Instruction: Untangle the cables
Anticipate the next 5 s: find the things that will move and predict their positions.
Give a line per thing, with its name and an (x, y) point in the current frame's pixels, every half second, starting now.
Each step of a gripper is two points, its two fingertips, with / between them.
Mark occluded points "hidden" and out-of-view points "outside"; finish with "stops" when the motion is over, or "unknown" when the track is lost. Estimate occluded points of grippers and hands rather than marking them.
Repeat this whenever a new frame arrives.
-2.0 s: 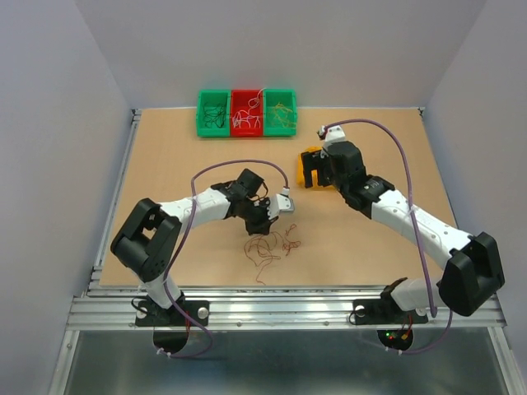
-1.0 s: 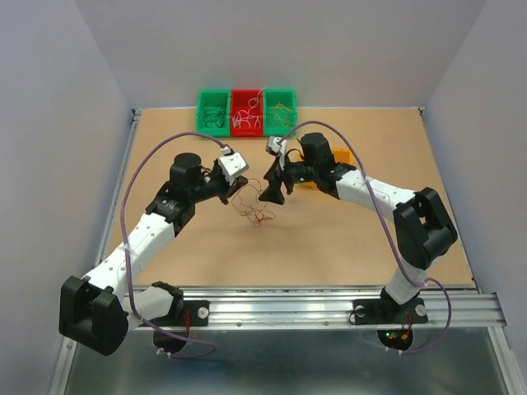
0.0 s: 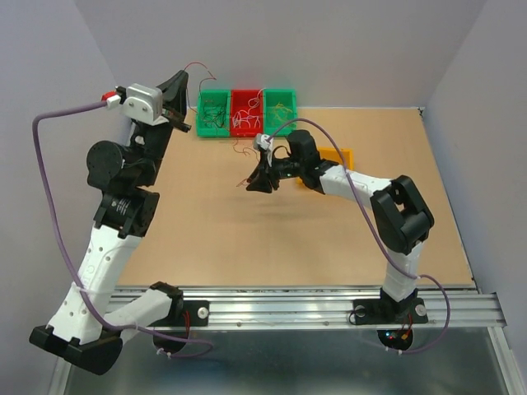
long thin red cable: (219, 119) (225, 133) (232, 145) (238, 157) (244, 155) (239, 148) (262, 154) (287, 161) (304, 164) (320, 167) (326, 168)
thin looped red cable: (254, 178) (255, 183) (253, 188) (251, 193) stops
robot's left gripper: (187, 71)/(187, 71) (206, 103)/(206, 103) (227, 125)/(227, 125) (228, 130)/(228, 130) (232, 128)/(232, 128) (230, 111)/(230, 111) (249, 112)/(249, 112) (298, 122)/(298, 122) (313, 127)/(313, 127) (323, 148)/(323, 148) (305, 139)/(318, 158)
robot's right gripper: (245, 189)/(246, 183) (248, 194)/(251, 173) (248, 183)/(255, 162) (248, 180)/(258, 162) (254, 167)/(269, 149) (266, 157)/(286, 142) (291, 145)/(316, 139) (325, 143)/(353, 143) (349, 148)/(376, 150) (348, 149)/(375, 151) (334, 151)/(362, 151)

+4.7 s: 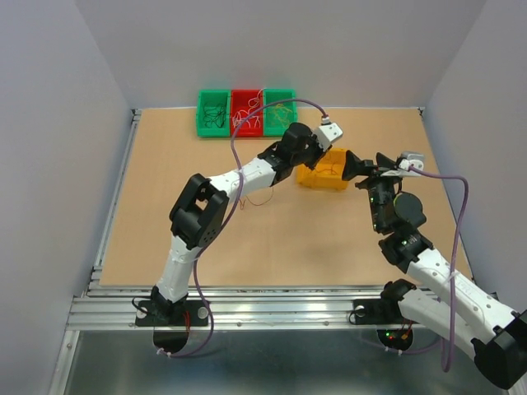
thin looped red cable: (250, 194) (250, 194) (250, 194) (250, 194) (250, 194) (270, 189) (314, 148) (318, 157) (319, 161) stops
robot's left gripper: (322, 150)/(325, 154) (288, 131)/(305, 152) (211, 160)/(233, 173) (177, 155)/(202, 160) (174, 151)/(199, 156) (176, 151)/(200, 156) (178, 151)/(202, 156) (179, 151)/(202, 157) (180, 151)/(203, 157) (180, 152)/(205, 159) (176, 152)/(204, 160)
robot's right gripper: (348, 149)/(375, 151) (319, 156)/(346, 151) (264, 180)/(283, 168) (235, 198)/(251, 182) (237, 197)/(245, 191) (252, 181)/(252, 181) (311, 134)/(312, 133) (309, 149)/(310, 148) (318, 153)/(322, 149) (325, 148)/(345, 139) (364, 149)/(387, 150)

